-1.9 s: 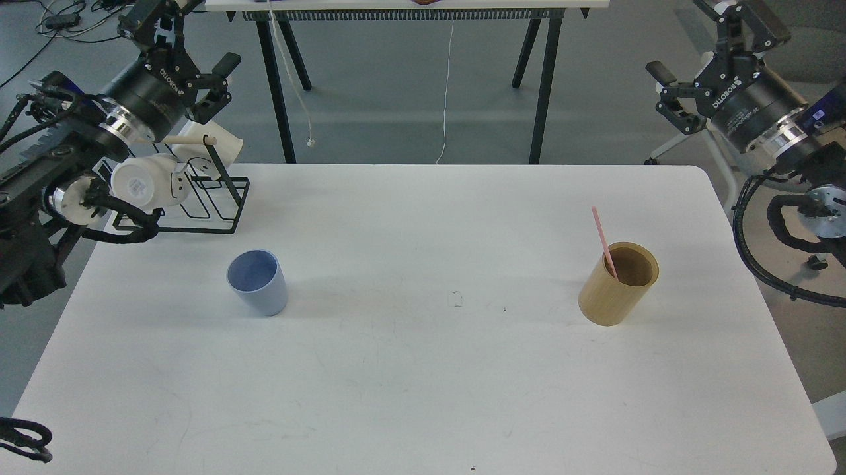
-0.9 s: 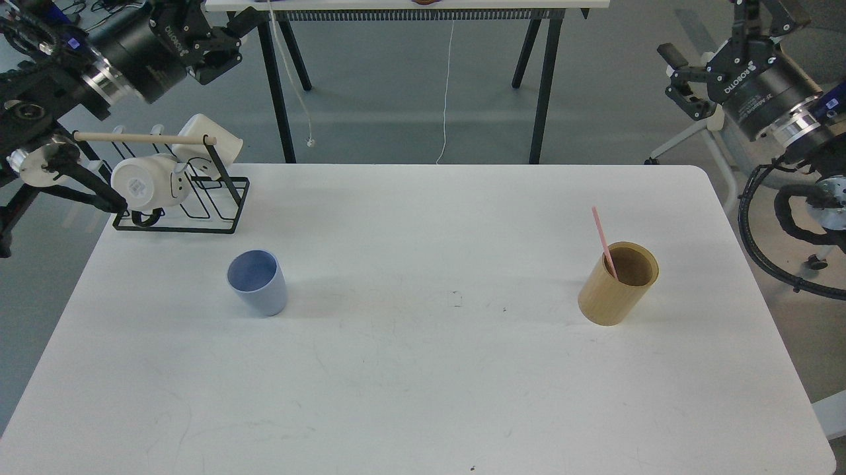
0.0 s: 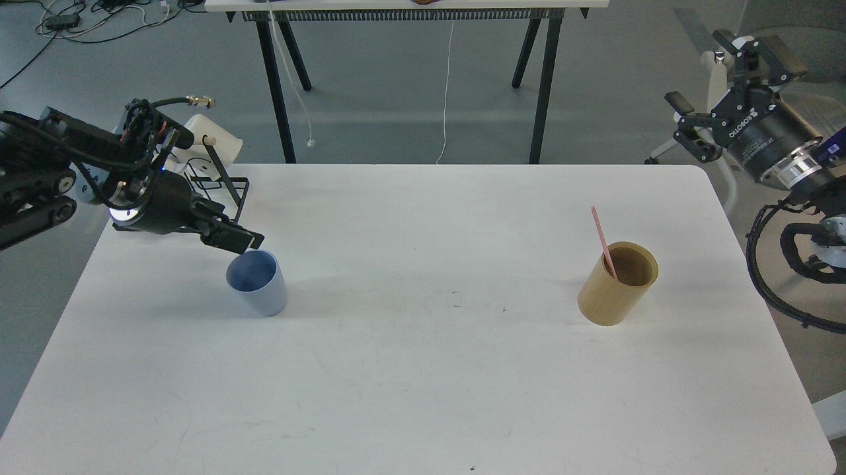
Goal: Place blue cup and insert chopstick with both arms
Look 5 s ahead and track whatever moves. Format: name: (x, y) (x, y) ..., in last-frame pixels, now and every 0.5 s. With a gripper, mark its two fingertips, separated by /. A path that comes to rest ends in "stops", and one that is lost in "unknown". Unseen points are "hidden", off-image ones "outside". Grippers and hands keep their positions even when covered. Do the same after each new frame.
blue cup: (258, 282) (258, 282) (258, 282) (258, 282) (263, 275) (389, 253) (459, 256) (448, 292) (439, 294) stops
robot's left gripper: (251, 242)/(213, 213) (241, 264)/(204, 238) (241, 272)/(207, 252) (241, 266)/(227, 258) (238, 259)/(238, 259) (344, 182)/(344, 182) (456, 231)/(456, 231) (441, 266)/(441, 266) (425, 270)/(423, 266) (435, 278)/(422, 255) (449, 202)/(412, 195)
robot's right gripper: (718, 36)/(672, 94) (717, 38)/(672, 95) (720, 39)/(674, 96) (717, 50)/(673, 106) (716, 58)/(672, 113) (774, 46)/(724, 101) outside/(817, 108) outside/(808, 120) outside/(805, 121) outside/(787, 123) (741, 67)/(721, 120)

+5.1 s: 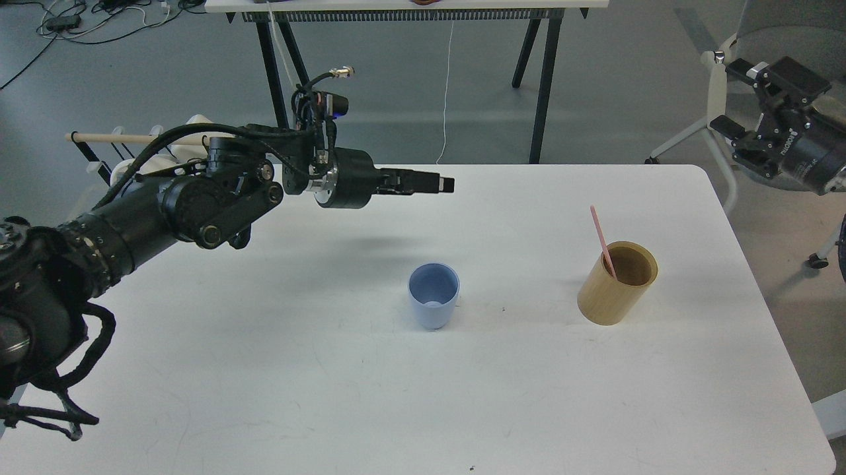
pink chopstick: (608, 255) (608, 255) (608, 255) (608, 255) (608, 255) (606, 256) (606, 259) (628, 248) (594, 224) (486, 232) (419, 238)
robot's left gripper: (444, 170)/(409, 175) (359, 12)/(367, 66) (332, 9)/(352, 66) (329, 21)/(349, 78) (327, 28)/(347, 83) (325, 30)/(345, 86) (324, 34)/(345, 89) (326, 35)/(347, 89) (319, 56)/(338, 109) (284, 86)/(302, 135) (276, 102)/(294, 149)
robot's right gripper: (718, 73)/(708, 123) (662, 159)/(700, 139) (623, 231)/(652, 211) (575, 229)/(595, 216) (569, 218)/(582, 210) (572, 210)/(581, 204) (582, 208)/(586, 205) (614, 192)/(616, 191) (662, 73)/(662, 73) (436, 157)/(436, 157) (405, 169)/(406, 168)

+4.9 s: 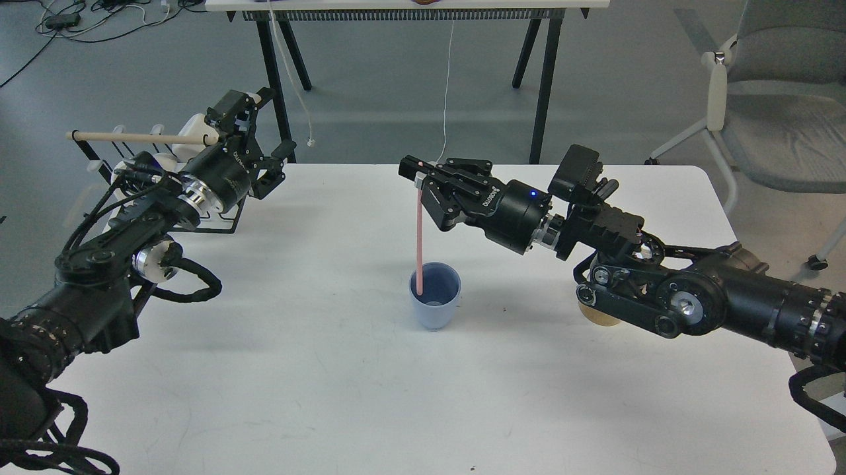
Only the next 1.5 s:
pink chopstick: (419, 237) (421, 244) (422, 251) (423, 255)
robot's left gripper: (277, 101)/(294, 148) (277, 102)/(295, 149) (279, 97)/(297, 144) (267, 79)/(290, 128)
robot's right gripper: (405, 168)/(405, 168) (407, 198)/(425, 180) (437, 88)/(467, 90) (564, 47)/(538, 103)

